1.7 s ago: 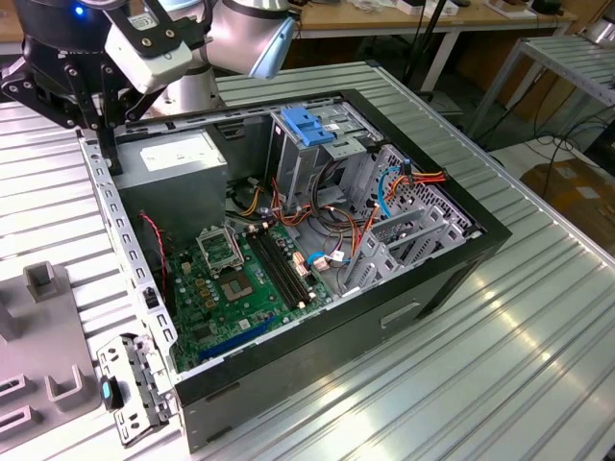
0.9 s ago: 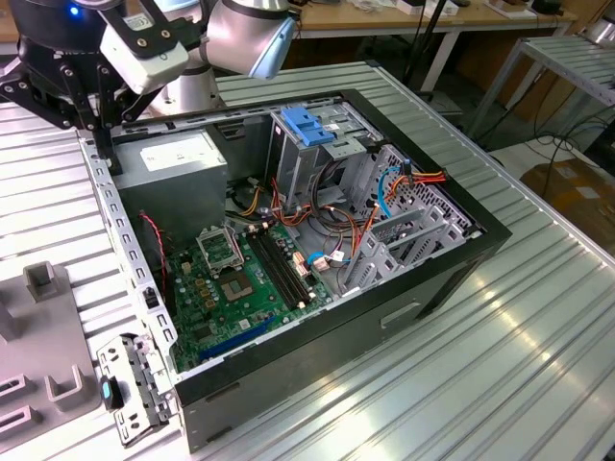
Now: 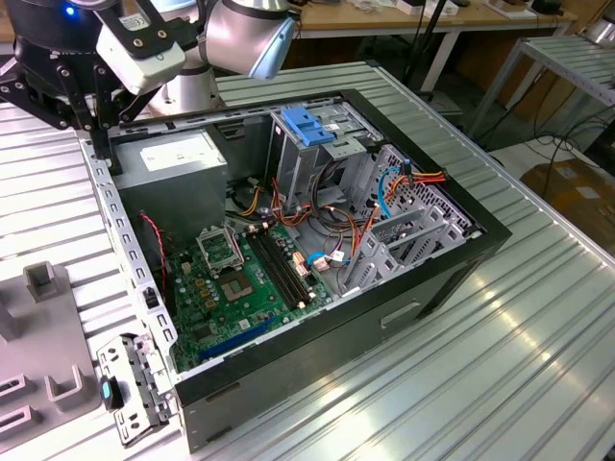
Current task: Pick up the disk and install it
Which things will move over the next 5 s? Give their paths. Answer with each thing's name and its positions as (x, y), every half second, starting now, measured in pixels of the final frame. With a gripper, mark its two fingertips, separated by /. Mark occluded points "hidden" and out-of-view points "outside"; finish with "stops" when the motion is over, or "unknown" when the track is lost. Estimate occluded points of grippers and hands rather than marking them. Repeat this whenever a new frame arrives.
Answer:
gripper: (109, 160)/(108, 160) (107, 160)/(107, 160) (106, 160)/(105, 161) (104, 161)/(104, 161) (103, 161)/(102, 161) (101, 161)/(101, 162) (100, 162)/(99, 162) (98, 162)/(98, 162) (97, 162)/(96, 163) (90, 164)/(90, 164) (80, 166)/(79, 166)

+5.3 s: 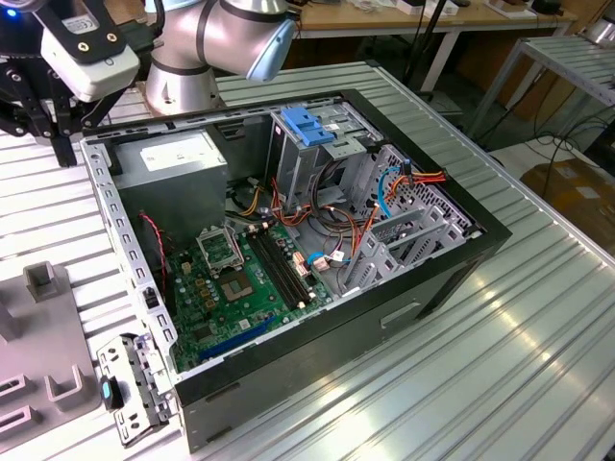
gripper: (73, 168)/(73, 168) (66, 169)/(65, 169) (58, 171)/(58, 171) (51, 173)/(50, 173) (43, 174)/(43, 174) (37, 176)/(36, 176) (29, 177)/(28, 178) (24, 179)/(23, 179) (18, 180)/(17, 180) (13, 181)/(12, 181) (7, 182)/(6, 182)

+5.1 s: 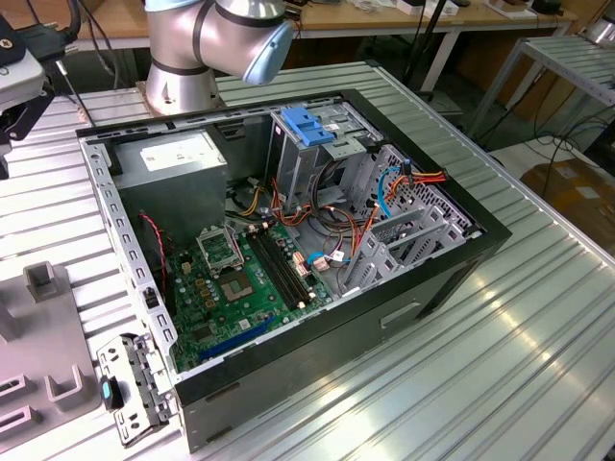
gripper: (6, 183)/(5, 183) outside outside outside outside outside outside outside outside outside outside

